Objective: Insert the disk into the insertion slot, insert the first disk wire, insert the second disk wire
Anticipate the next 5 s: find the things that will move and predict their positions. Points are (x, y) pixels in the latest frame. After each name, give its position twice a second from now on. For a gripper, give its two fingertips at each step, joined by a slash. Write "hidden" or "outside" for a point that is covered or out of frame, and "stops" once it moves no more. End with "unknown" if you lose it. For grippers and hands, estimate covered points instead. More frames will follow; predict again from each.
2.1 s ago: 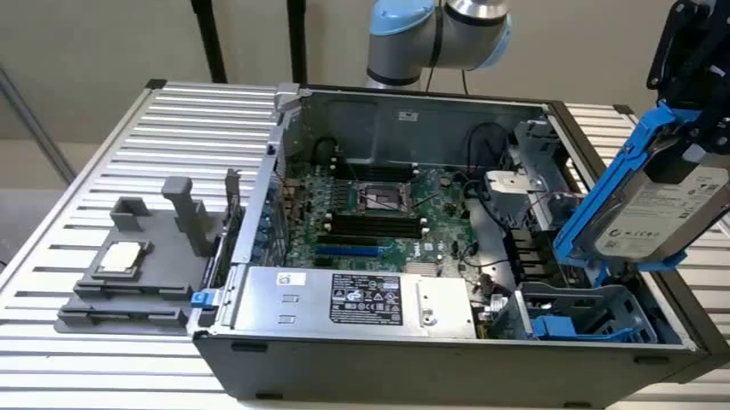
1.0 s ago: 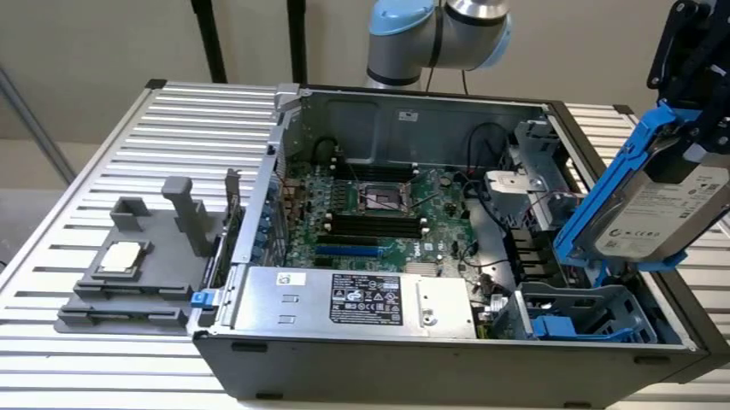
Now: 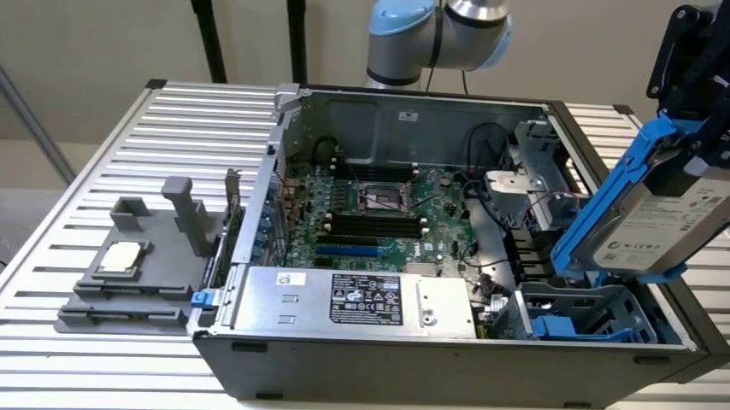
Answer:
hard disk in blue caddy: (652, 208) (645, 216) (638, 223) (634, 228) (632, 233) (630, 237) (627, 241) (626, 244) (625, 248) stops
gripper: (646, 168)/(664, 189) (635, 174)/(652, 197) (628, 185)/(645, 208) (622, 194)/(638, 217) (618, 202)/(634, 225) (618, 202)/(634, 226) (619, 206)/(635, 229) (620, 211)/(637, 235) (619, 213)/(635, 237) stops

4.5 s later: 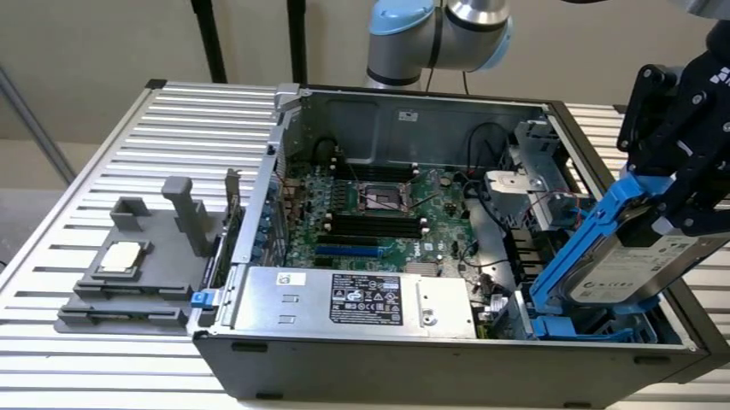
gripper: (618, 216)/(634, 240) (616, 217)/(632, 241) (615, 218)/(630, 243) (614, 220)/(629, 245) (613, 222)/(628, 247) (612, 223)/(627, 248) (611, 224)/(625, 249) stops

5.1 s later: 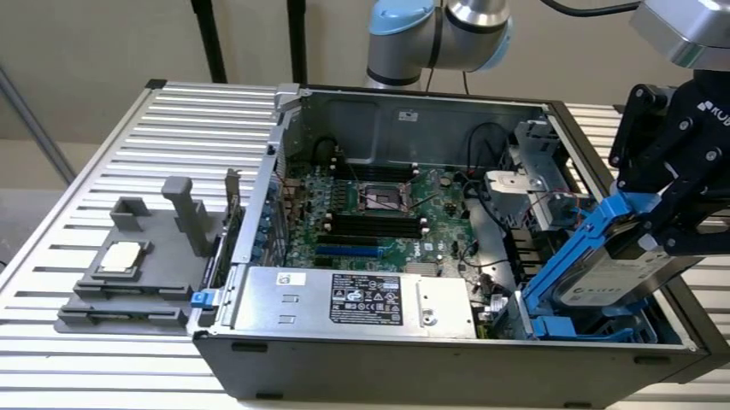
hard disk in blue caddy: (614, 261) (612, 261) (611, 262) (610, 262) (609, 263) (608, 264) (607, 265) (606, 266) (605, 267) (590, 285) (575, 305)
gripper: (608, 227)/(622, 252) (607, 228)/(621, 253) (606, 228)/(619, 253) (604, 229)/(618, 254) (603, 230)/(617, 255) (602, 231)/(616, 256) (601, 233)/(615, 257) (600, 234)/(614, 258) (599, 235)/(612, 260) (598, 237)/(611, 261) (595, 234)/(613, 266)

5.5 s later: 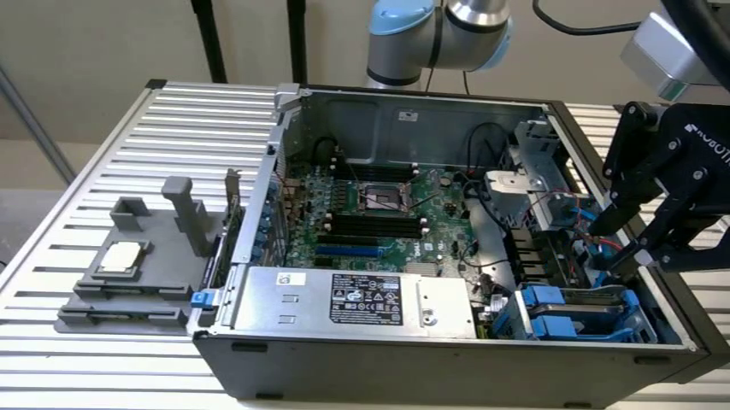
gripper: (601, 234)/(619, 267) (611, 234)/(629, 267) (611, 235)/(630, 267) (611, 235)/(630, 267) (611, 234)/(630, 267) (628, 236)/(648, 269) (632, 240)/(651, 271) (631, 243)/(650, 274) (629, 245)/(646, 275) (621, 248)/(638, 277) (613, 249)/(629, 278)

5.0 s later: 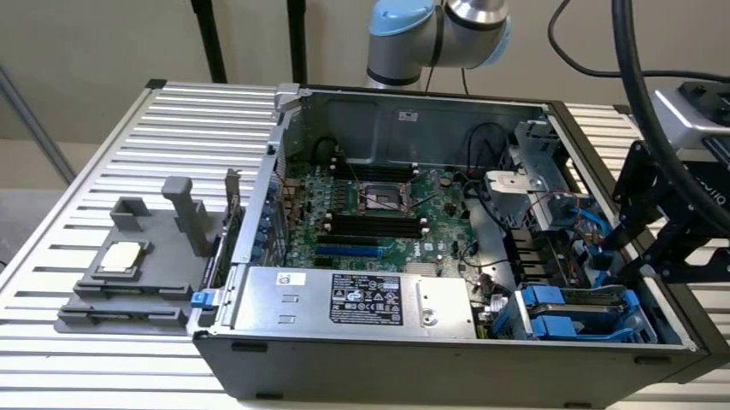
gripper: (613, 249)/(629, 278) (603, 249)/(618, 277) (593, 244)/(612, 279) (594, 250)/(612, 285) (601, 265)/(620, 303) (606, 276)/(626, 316) (612, 276)/(632, 316) stops

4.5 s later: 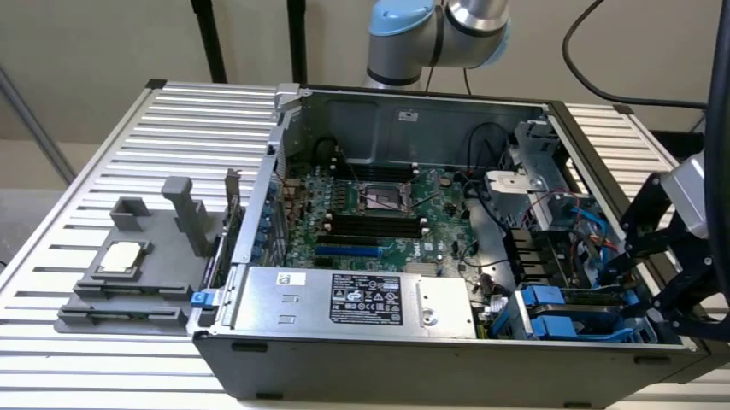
gripper: (615, 273)/(633, 313) (612, 274)/(631, 315) (613, 274)/(633, 314) (614, 272)/(634, 311) (613, 271)/(633, 308) (613, 273)/(629, 302) (614, 276)/(625, 296) (615, 280)/(621, 290) (615, 278)/(619, 285) (603, 273)/(606, 280) (596, 276)/(600, 283)

